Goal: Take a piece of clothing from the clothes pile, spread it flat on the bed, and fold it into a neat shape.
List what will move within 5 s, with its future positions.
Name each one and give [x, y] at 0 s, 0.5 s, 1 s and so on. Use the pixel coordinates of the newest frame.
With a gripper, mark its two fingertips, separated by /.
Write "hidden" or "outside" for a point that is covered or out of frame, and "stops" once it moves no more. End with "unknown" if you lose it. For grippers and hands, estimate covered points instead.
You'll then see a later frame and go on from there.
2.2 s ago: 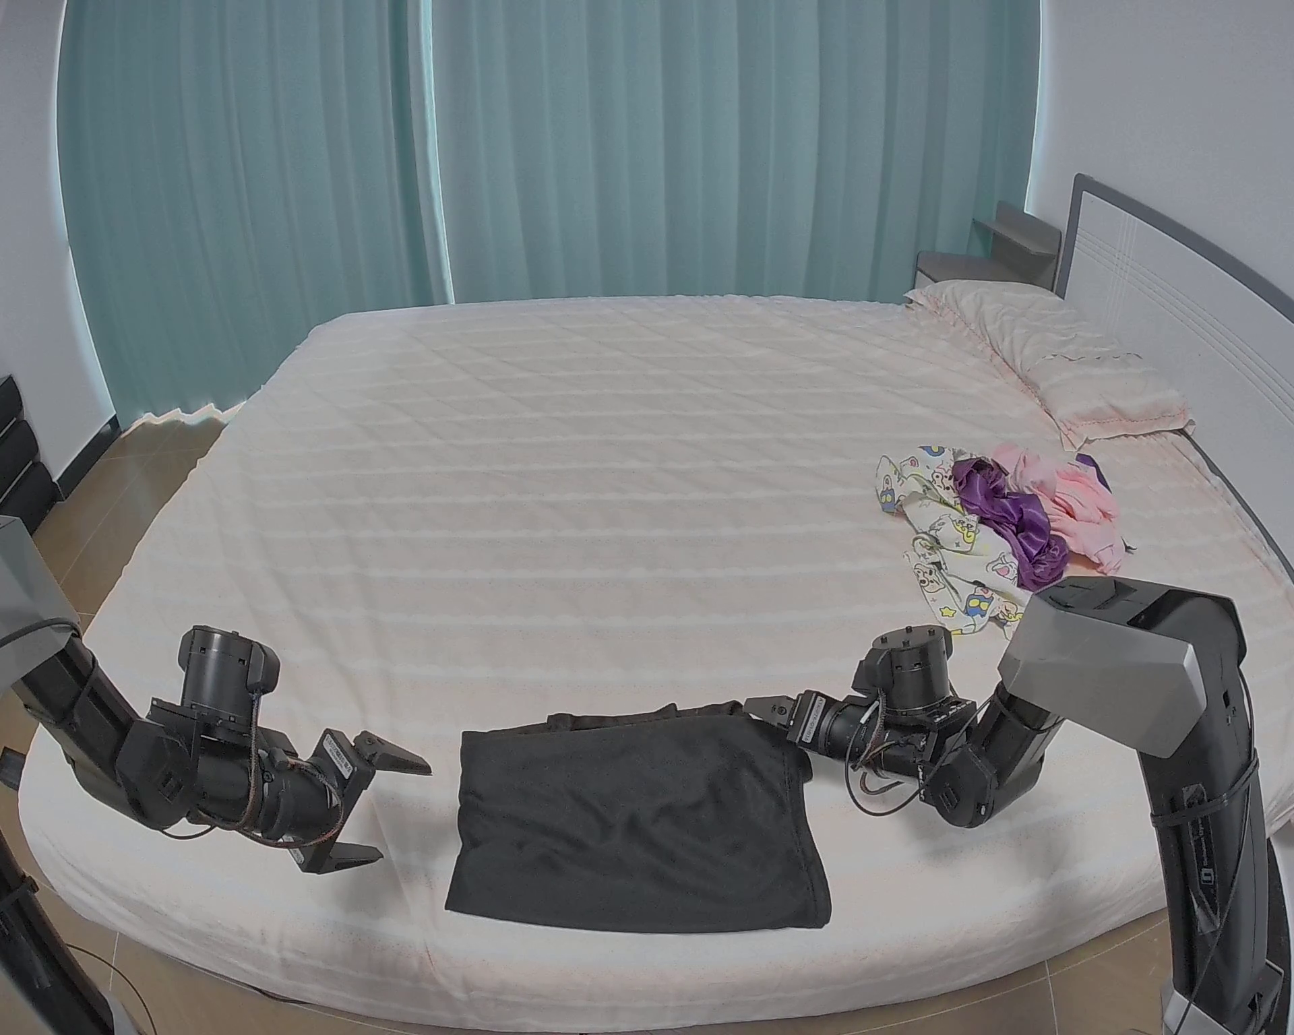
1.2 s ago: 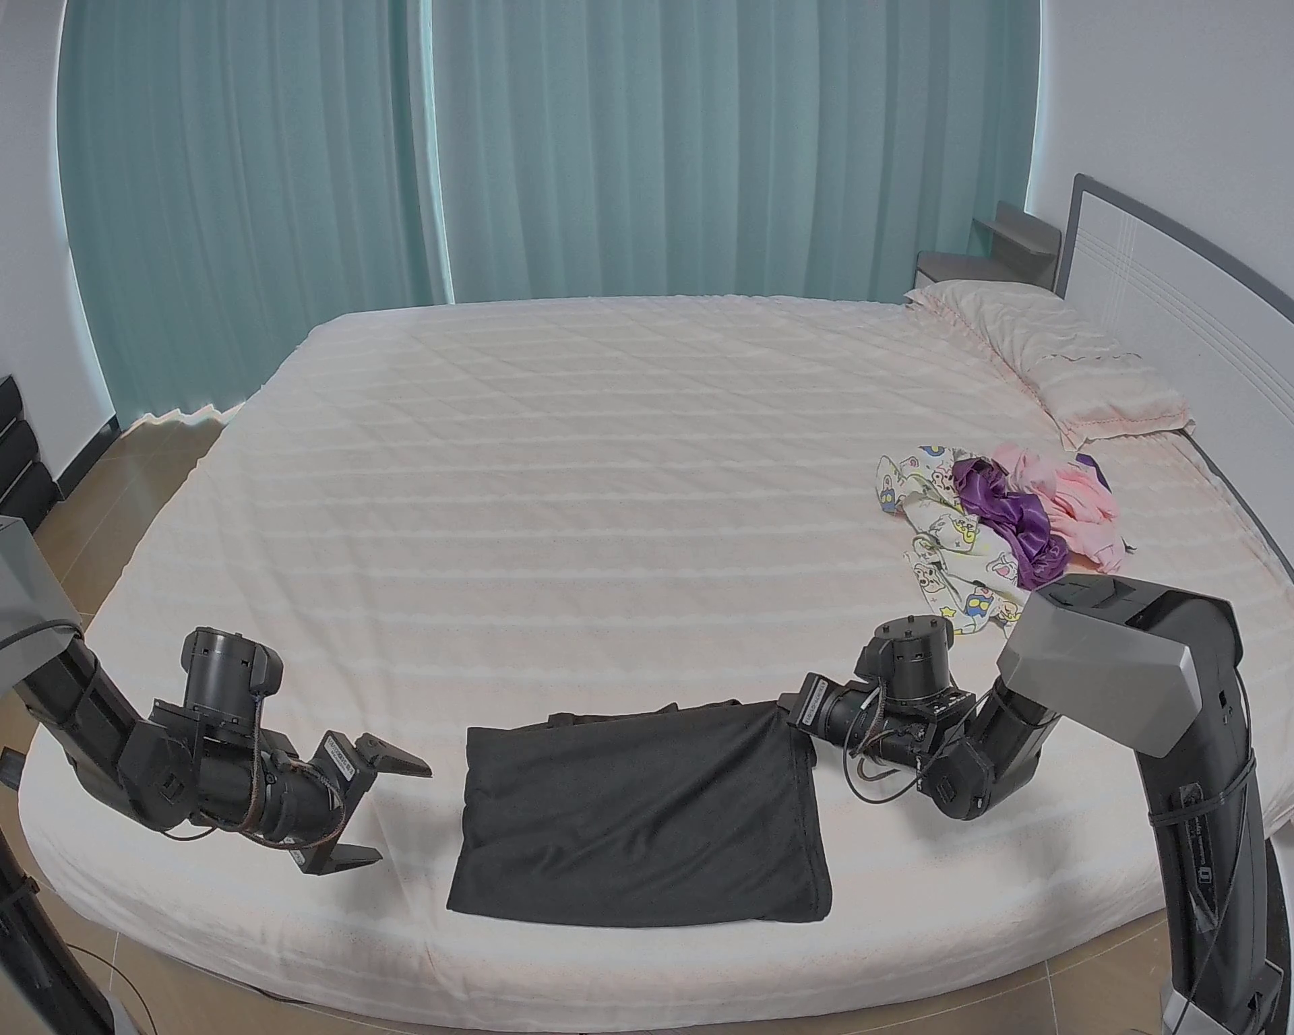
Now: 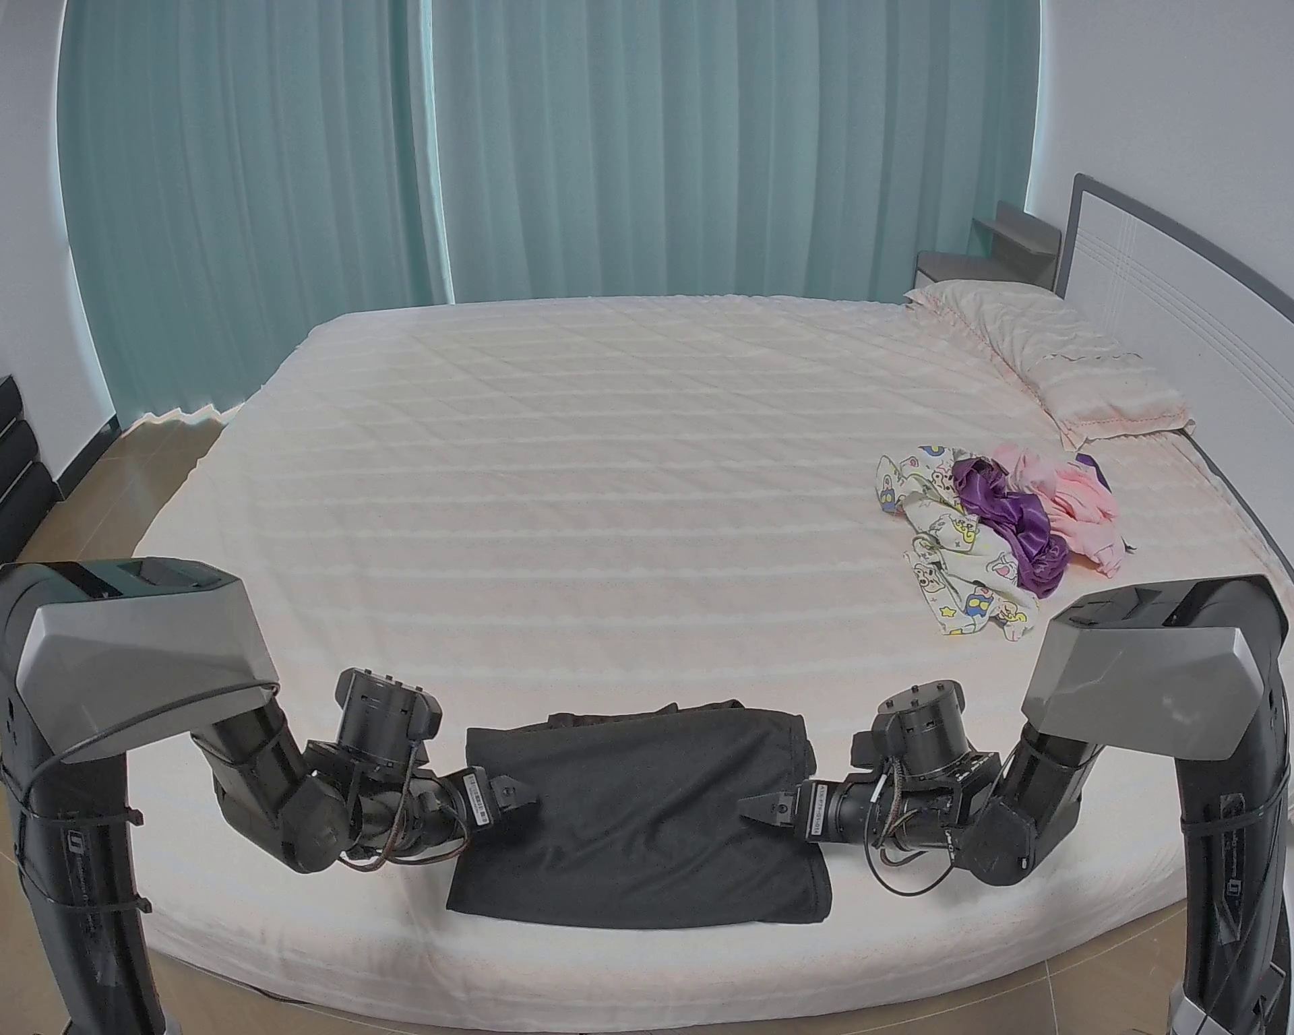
robot's left gripper: [445, 822]/[527, 795] [467, 823]/[553, 802] [462, 799]/[548, 778] [462, 794]/[550, 778] [468, 801]/[554, 786] [478, 801]/[563, 785] [483, 800]/[571, 786] [484, 810]/[568, 795] [530, 810]/[536, 809] [529, 791]/[536, 789] [539, 787]/[546, 785]
robot's right gripper: [742, 802]/[816, 809] [711, 810]/[788, 815] [729, 807]/[809, 809] [717, 804]/[797, 805] [709, 794]/[789, 800] [676, 795]/[758, 800] [674, 793]/[755, 803] [672, 785]/[751, 798] [709, 793]/[715, 794] [713, 780]/[720, 782] [719, 774]/[726, 775]

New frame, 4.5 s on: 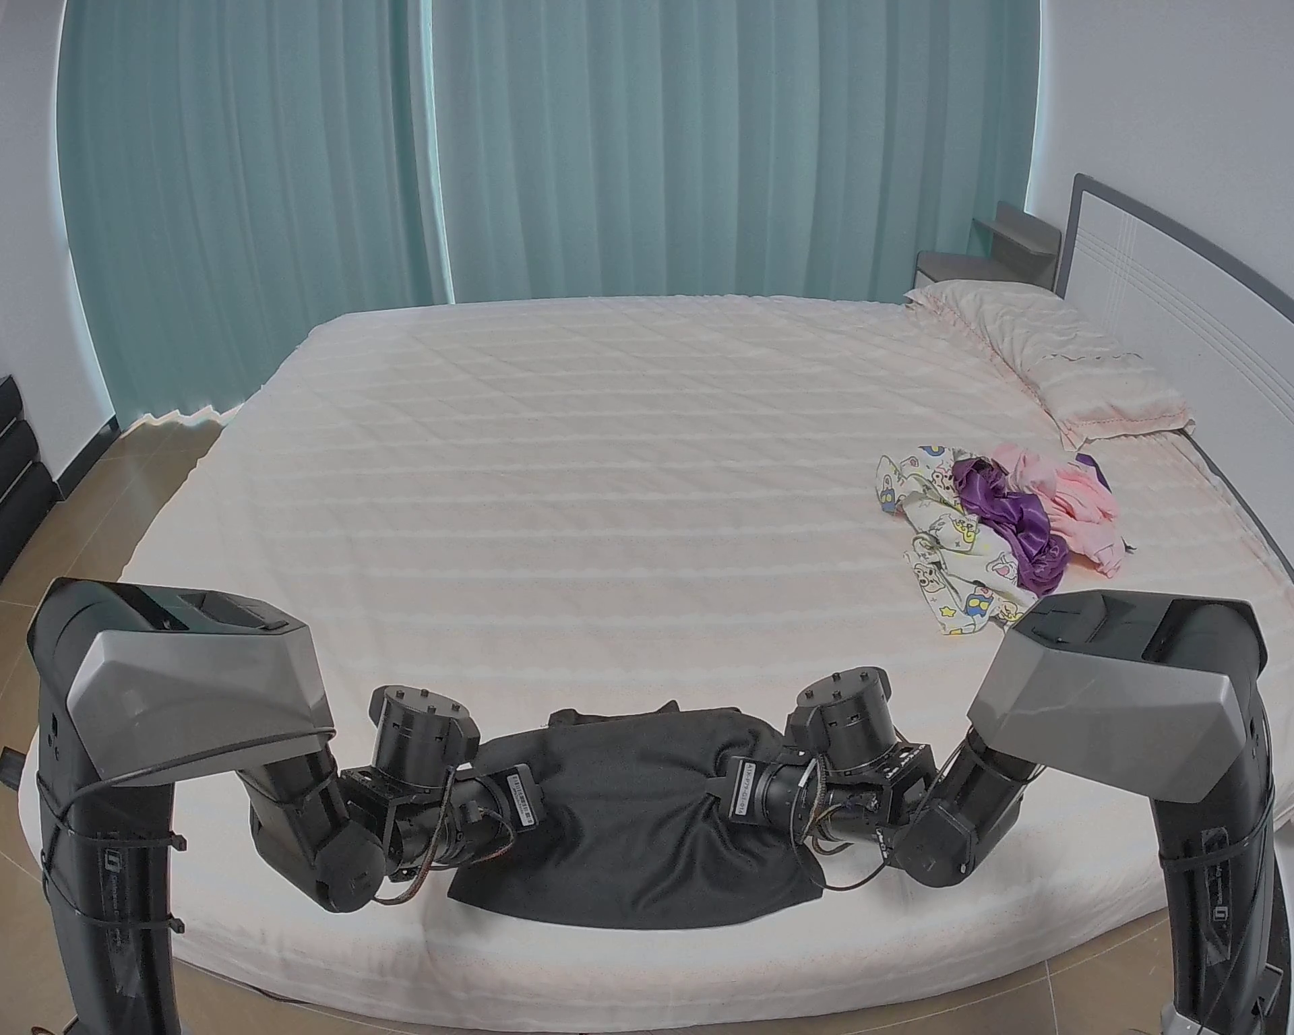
black garment: [637, 821] [639, 819] [644, 819] [648, 824] [652, 826] stops
robot's left gripper: [529, 792]/[536, 790] [539, 787]/[546, 785] [542, 783]/[549, 781] [549, 786]/[556, 785] [551, 788]/[557, 786] [519, 812]/[582, 797] [478, 787]/[555, 751] [482, 793]/[556, 756] [508, 753]/[515, 749] stops
robot's right gripper: [713, 780]/[720, 782] [719, 774]/[726, 776] [724, 769]/[731, 770] [736, 776]/[743, 777] [742, 778]/[748, 779] [732, 791]/[759, 795] [755, 757]/[830, 774] [774, 734]/[843, 763] [762, 731]/[828, 768] [749, 745]/[772, 757] [767, 715]/[771, 717]

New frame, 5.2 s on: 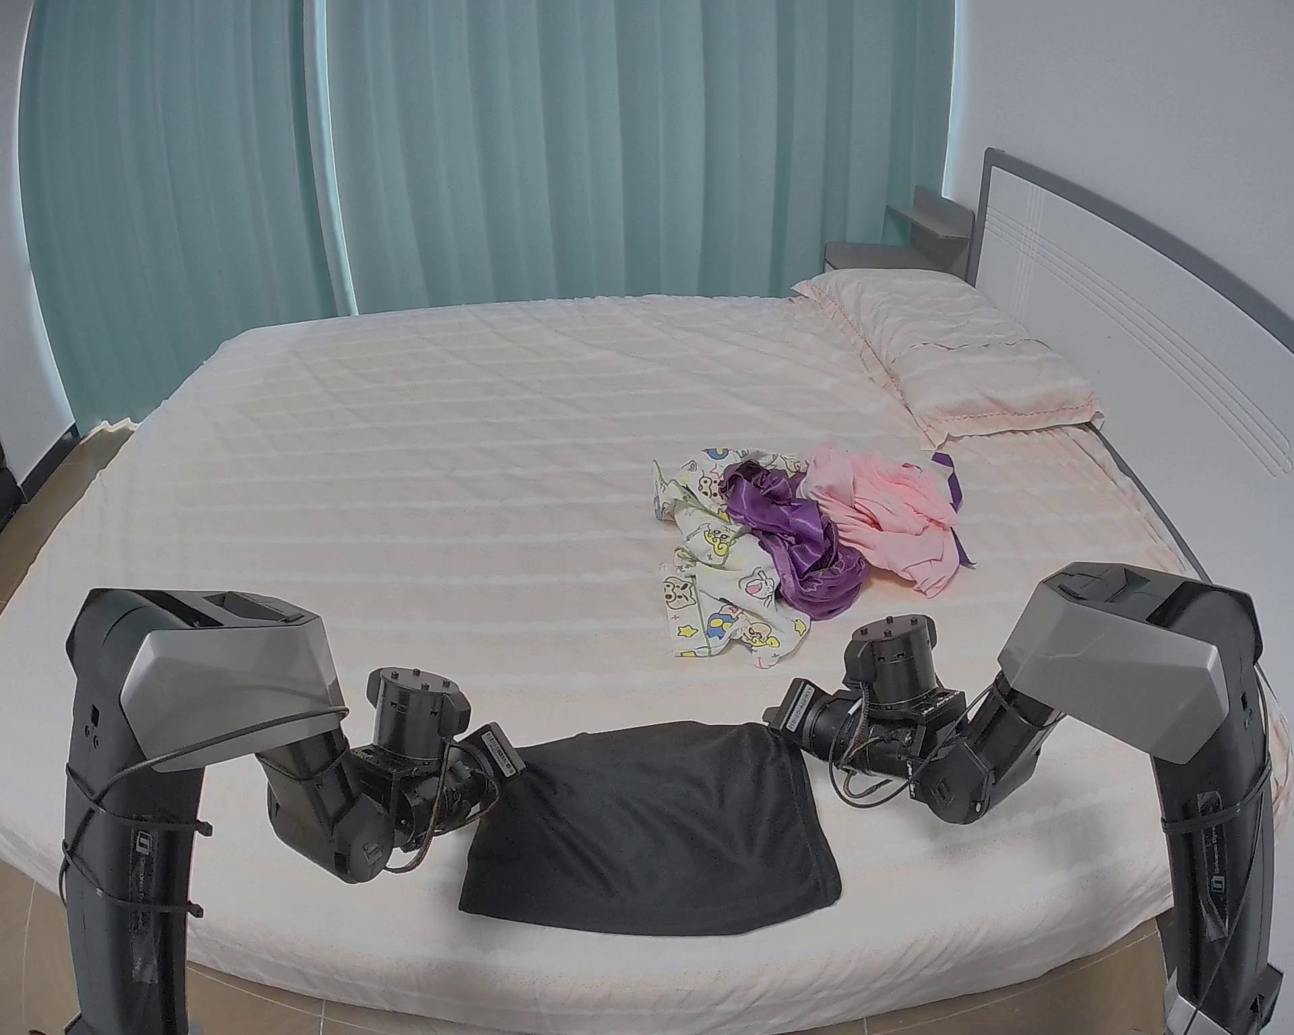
robot's left gripper: [498, 756]/[507, 751] [469, 775]/[533, 731] [455, 833]/[522, 840] [480, 852]/[533, 859] [497, 896]/[503, 898] [500, 897]/[506, 898] [498, 901]/[504, 902] [486, 906]/[510, 911] [434, 873]/[506, 881] [334, 750]/[397, 735] [242, 689]/[297, 662]
robot's right gripper: [768, 711]/[774, 715] [766, 698]/[830, 737] [796, 722]/[860, 760] [787, 730]/[852, 767] [796, 771]/[867, 792] [787, 862]/[855, 857] [830, 905]/[834, 904] [819, 913]/[853, 903] [842, 863]/[911, 854] [959, 699]/[1023, 710] [1097, 658]/[1149, 664]

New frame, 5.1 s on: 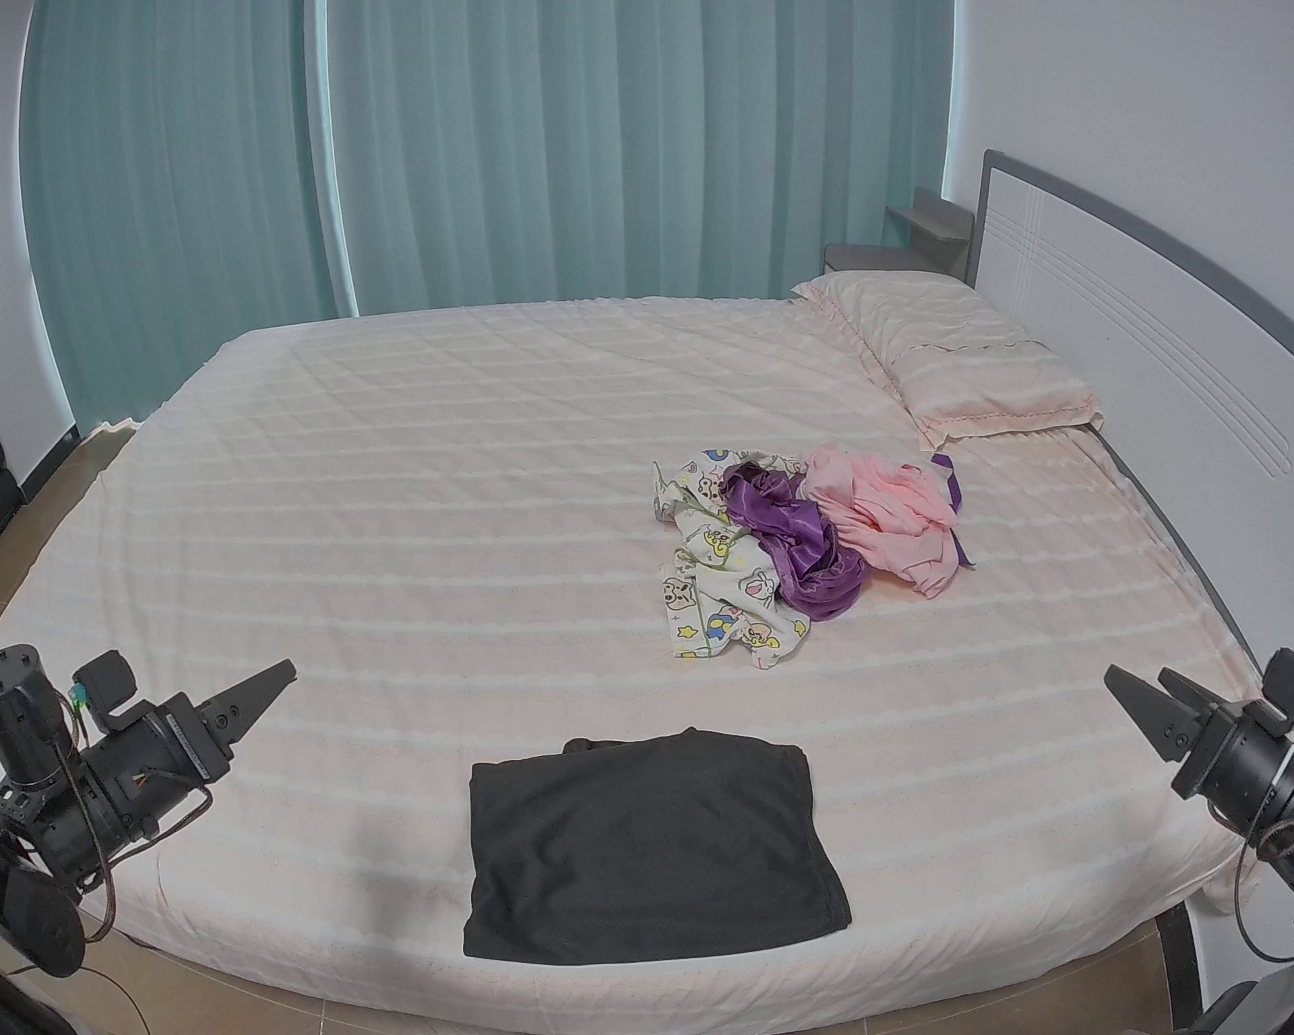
robot's left gripper: [232, 697]/[286, 670] [174, 774]/[230, 765] [142, 884]/[204, 921] [80, 867]/[149, 896] [34, 846]/[121, 876] [28, 843]/[121, 877] [65, 866]/[155, 904] stops
robot's right gripper: [1116, 671]/[1165, 675] [1175, 807]/[1221, 782] [1206, 866]/[1256, 827] [1226, 860]/outside [1229, 858]/outside [1217, 870]/[1288, 821] stops

